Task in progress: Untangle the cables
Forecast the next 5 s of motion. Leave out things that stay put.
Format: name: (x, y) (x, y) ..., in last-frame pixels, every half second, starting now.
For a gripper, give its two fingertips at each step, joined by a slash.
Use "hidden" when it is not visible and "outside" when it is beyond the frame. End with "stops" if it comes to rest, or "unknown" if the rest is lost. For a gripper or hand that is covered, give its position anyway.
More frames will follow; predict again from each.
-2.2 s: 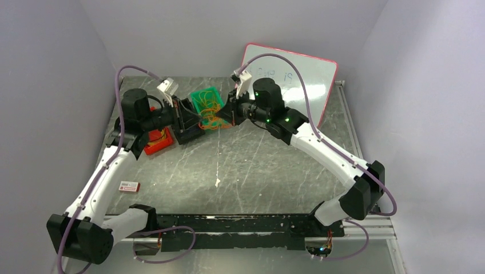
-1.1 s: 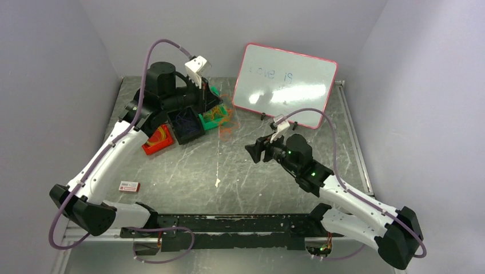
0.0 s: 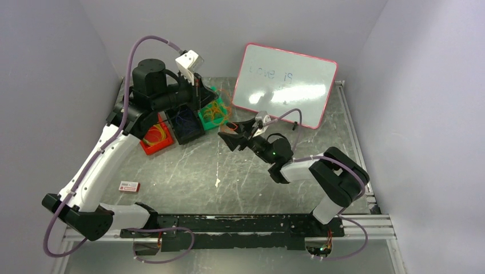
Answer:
thin orange cable: (221, 110) (217, 104) (210, 99) (202, 94) (194, 89) (201, 95) (208, 102) (216, 103) (215, 95) (203, 85) (172, 75)
thin orange cable: (227, 119) (222, 115) (213, 111) (202, 108) (191, 104) (198, 112) (206, 120) (221, 130) (231, 131) (239, 127) (256, 138)
robot's left gripper: (218, 95)/(219, 96) (214, 89)/(215, 89) (189, 62)/(190, 62) (177, 51)/(178, 51) (189, 55)/(189, 55) (202, 67)/(202, 67) (209, 72)/(209, 73) (212, 76)/(212, 76) (212, 76)/(213, 77) (174, 55)/(175, 56) (147, 49)/(148, 49)
robot's right gripper: (219, 132)/(226, 123) (219, 133)/(219, 132) (228, 140)/(228, 140) (246, 137)/(246, 137) (242, 142)/(248, 136) (244, 123)/(252, 113) (234, 108)/(241, 98) (223, 109)/(231, 97) (228, 99)/(228, 99) (258, 124)/(258, 124) (271, 137)/(271, 137)

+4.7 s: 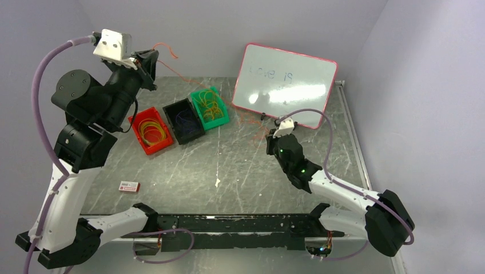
thin orange cable: (196, 81) (151, 69) (140, 73) (151, 93) (146, 87) (137, 78) (136, 87) (145, 121) (150, 130) stops
thin orange cable: (254, 130) (258, 145) (253, 150) (246, 156) (244, 158) (243, 158) (243, 158) (243, 158) (244, 161) stops
robot's left gripper: (156, 49)/(156, 50) (119, 36)/(121, 36) (103, 32)/(104, 32) (121, 51)/(122, 51) (119, 56)/(120, 56) (120, 64)/(121, 64) (123, 78)/(124, 78) (134, 114)/(135, 114) (111, 117)/(112, 116) (122, 109)/(122, 109) (138, 122)/(139, 121)
robot's right gripper: (267, 135)/(267, 135) (272, 145)/(272, 145) (266, 147)/(266, 147) (258, 146)/(258, 146) (256, 146)/(256, 146) (256, 146)/(256, 146) (255, 147)/(255, 147) (255, 146)/(255, 146) (253, 146)/(257, 144) (250, 145)/(259, 141) (246, 145)/(254, 140)

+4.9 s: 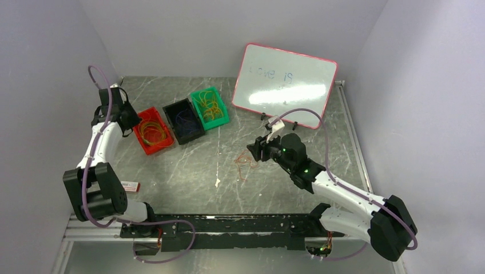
thin orange cable: (151, 131) (153, 132) (153, 133) (155, 135) (157, 137) (160, 139) (155, 136) stops
robot's left gripper: (138, 121)/(138, 121) (144, 130)/(145, 129) (138, 122)/(146, 117) (160, 133)/(175, 132) (156, 143)/(169, 144) (156, 142)/(162, 143) (148, 134)/(149, 134) (151, 127)/(151, 127) (152, 127)/(156, 127) (143, 115)/(155, 113) (144, 112)/(157, 110)
robot's right gripper: (247, 145)/(256, 140) (238, 143)/(247, 136) (238, 141)/(247, 135) (233, 141)/(242, 136) (235, 142)/(244, 136) (249, 145)/(259, 143) (255, 149)/(266, 148) (257, 149)/(268, 148) (258, 148)/(269, 148) (257, 149)/(268, 148) (256, 152)/(267, 151)

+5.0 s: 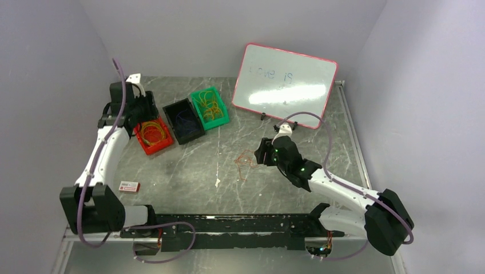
thin orange cable: (246, 162) (246, 162) (246, 162) (246, 162) (240, 150) (233, 137) (225, 129) (222, 124) (221, 129) (218, 132) (189, 116)
robot's left gripper: (145, 114)/(158, 112) (152, 129)/(164, 127) (154, 129)/(166, 127) (156, 129)/(167, 128) (155, 121)/(172, 120) (176, 112)/(190, 119) (194, 113)/(200, 127) (208, 117)/(213, 131) (212, 118)/(214, 123) (213, 120)/(213, 121) (195, 107)/(196, 107)
robot's right gripper: (256, 152)/(267, 152) (247, 154)/(259, 153) (253, 154)/(266, 154) (254, 158)/(260, 158) (252, 145)/(252, 145) (241, 108)/(241, 108) (233, 105)/(233, 105) (227, 106)/(227, 106) (226, 107)/(226, 107) (226, 110)/(227, 109) (228, 111)/(238, 102)

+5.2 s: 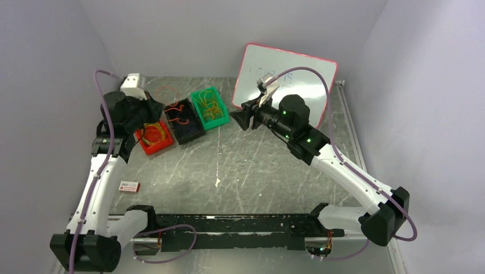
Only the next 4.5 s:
thin orange cable: (174, 107) (156, 115) (141, 121) (146, 128) (151, 132) stops
robot's left gripper: (164, 105)/(165, 105) (136, 108)/(137, 107) (134, 110)/(134, 110) (134, 118)/(135, 118) (142, 123)/(143, 123) (142, 125)/(148, 124) (135, 111)/(148, 109) (143, 105)/(161, 103) (143, 124)/(165, 122) (142, 132)/(164, 129)
robot's right gripper: (230, 112)/(241, 104) (229, 119)/(240, 112) (228, 123)/(238, 116) (227, 125)/(237, 118) (228, 128)/(237, 121) (229, 128)/(239, 121) (231, 129)/(240, 122) (247, 117)/(265, 113) (275, 113)/(300, 112) (281, 131)/(305, 132)

